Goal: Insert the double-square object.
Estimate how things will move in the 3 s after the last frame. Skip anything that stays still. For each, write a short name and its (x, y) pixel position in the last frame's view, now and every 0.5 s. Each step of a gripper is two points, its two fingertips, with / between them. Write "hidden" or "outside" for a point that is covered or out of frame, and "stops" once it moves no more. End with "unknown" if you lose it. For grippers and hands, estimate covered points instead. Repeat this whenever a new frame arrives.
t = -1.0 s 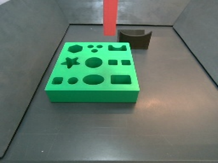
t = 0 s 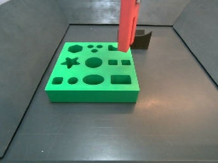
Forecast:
red double-square peg: (129, 21) (128, 24) (126, 27) (125, 31) (124, 36) (123, 41) (123, 46)
robot gripper: (138, 3)/(124, 1) (137, 10)/(125, 5) (133, 18)/(126, 12) (128, 25)/(126, 19) (127, 31)/(125, 25) (125, 37)/(124, 31) (124, 43)/(124, 36)

